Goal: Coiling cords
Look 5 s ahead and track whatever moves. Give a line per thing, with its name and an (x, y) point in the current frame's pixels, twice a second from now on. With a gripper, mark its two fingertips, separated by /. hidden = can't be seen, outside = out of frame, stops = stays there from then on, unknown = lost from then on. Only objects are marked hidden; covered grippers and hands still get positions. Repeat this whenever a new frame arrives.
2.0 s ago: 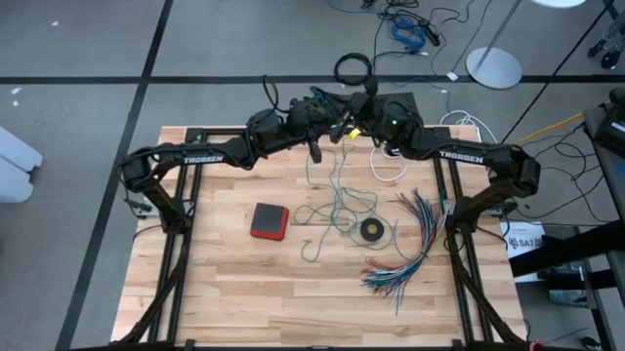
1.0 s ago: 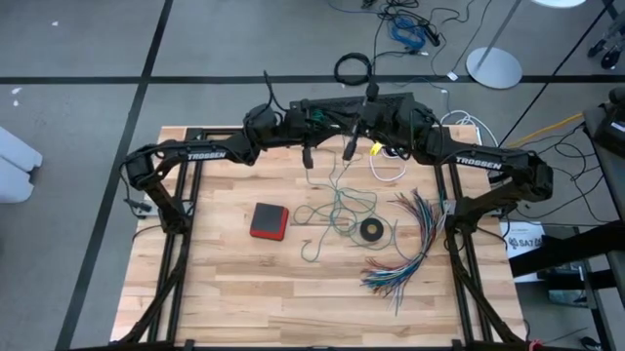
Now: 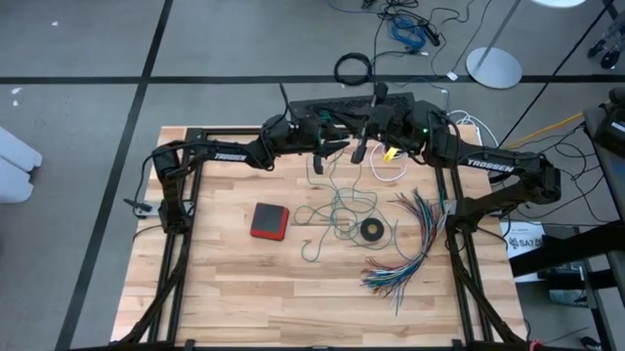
robot's left gripper: (349, 137)/(349, 143) (345, 136)/(345, 142) (341, 137)/(341, 143) (335, 139)/(335, 139) (329, 139)/(329, 139) (328, 140)/(328, 140) (327, 141)/(327, 141) (327, 143)/(327, 143) (331, 148)/(331, 148) (338, 156)/(338, 156) (343, 154)/(343, 154)
robot's right gripper: (334, 111)/(334, 111) (333, 112)/(333, 112) (333, 112)/(333, 112) (332, 127)/(332, 127) (344, 142)/(344, 142) (360, 147)/(360, 147) (360, 156)/(360, 156) (355, 148)/(355, 148) (346, 133)/(346, 133) (338, 127)/(338, 127) (332, 116)/(332, 116)

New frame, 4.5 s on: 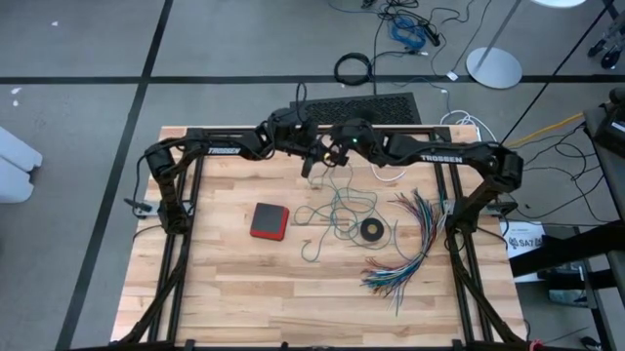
robot's left gripper: (338, 156)/(338, 156) (343, 154)/(343, 154) (344, 146)/(344, 146) (342, 139)/(342, 139) (341, 133)/(341, 133) (334, 134)/(334, 134) (331, 143)/(331, 144) (332, 141)/(332, 143) (335, 137)/(333, 143) (340, 138)/(338, 144) (344, 137)/(343, 143)
robot's right gripper: (338, 127)/(338, 127) (332, 116)/(332, 116) (331, 112)/(331, 112) (336, 104)/(336, 104) (337, 106)/(337, 106) (346, 125)/(346, 125) (351, 128)/(351, 128) (347, 126)/(347, 126) (345, 110)/(345, 110) (337, 110)/(337, 110) (336, 111)/(336, 111)

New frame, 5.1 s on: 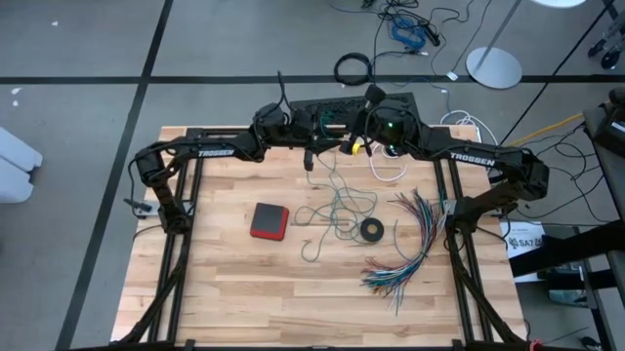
robot's left gripper: (344, 137)/(343, 143) (345, 134)/(346, 141) (342, 138)/(343, 145) (350, 161)/(351, 167) (350, 167)/(351, 172) (352, 173)/(353, 178) (350, 179)/(351, 183) (350, 180)/(351, 183) (349, 183)/(350, 187) (357, 199)/(357, 199) (357, 215)/(357, 215)
robot's right gripper: (335, 111)/(335, 111) (338, 103)/(338, 103) (342, 110)/(342, 110) (349, 128)/(349, 128) (360, 140)/(360, 140) (356, 147)/(356, 147) (357, 154)/(357, 154) (358, 152)/(358, 152) (355, 148)/(355, 148) (354, 145)/(354, 145) (358, 127)/(358, 127)

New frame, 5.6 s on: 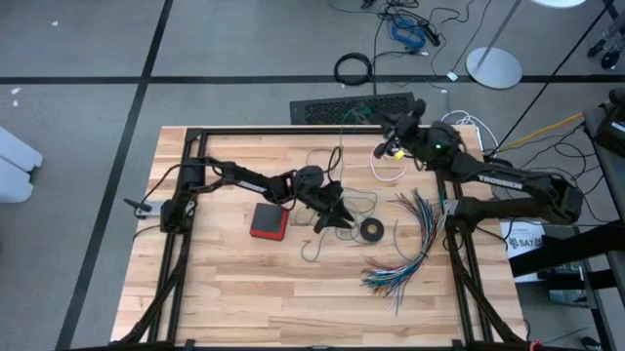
robot's left gripper: (354, 222)/(351, 229) (346, 205)/(345, 214) (316, 188)/(315, 199) (320, 183)/(321, 195) (341, 159)/(342, 170) (362, 160)/(361, 172) (367, 164)/(367, 174) (370, 162)/(370, 172) (369, 164)/(368, 170) (368, 163)/(368, 164) (370, 147)/(370, 147)
robot's right gripper: (373, 111)/(373, 111) (384, 109)/(384, 109) (385, 109)/(385, 109) (384, 110)/(384, 110) (379, 115)/(379, 115) (377, 118)/(377, 118) (378, 118)/(378, 118) (375, 119)/(375, 119) stops

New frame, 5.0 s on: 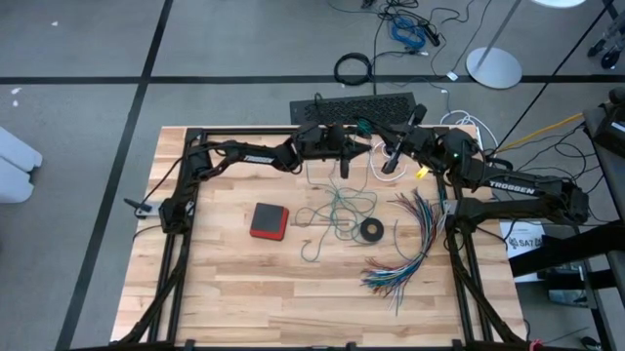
robot's left gripper: (370, 147)/(370, 147) (360, 131)/(360, 131) (343, 119)/(343, 119) (335, 119)/(335, 119) (334, 119)/(334, 119) (334, 122)/(334, 122) (341, 130)/(341, 130) (349, 139)/(349, 139) (356, 136)/(356, 137) (349, 139)/(350, 140) (346, 139)/(347, 141)
robot's right gripper: (373, 123)/(373, 123) (373, 123)/(373, 123) (372, 128)/(372, 128) (371, 132)/(371, 132) (368, 133)/(368, 133) (362, 128)/(362, 128) (356, 119)/(356, 119) (355, 115)/(355, 115) (352, 117)/(352, 117) (350, 120)/(350, 120) (348, 122)/(348, 122)

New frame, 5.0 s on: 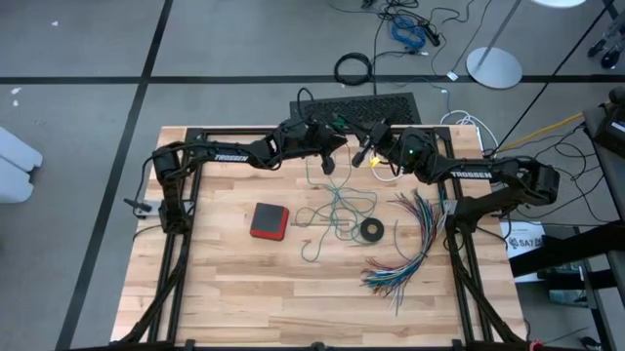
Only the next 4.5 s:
robot's left gripper: (346, 139)/(347, 141) (336, 135)/(338, 141) (331, 143)/(334, 149) (330, 159)/(332, 165) (334, 164)/(335, 170) (333, 159)/(335, 170) (331, 155)/(330, 167) (337, 161)/(337, 174) (336, 164)/(337, 171) (336, 167)/(336, 174)

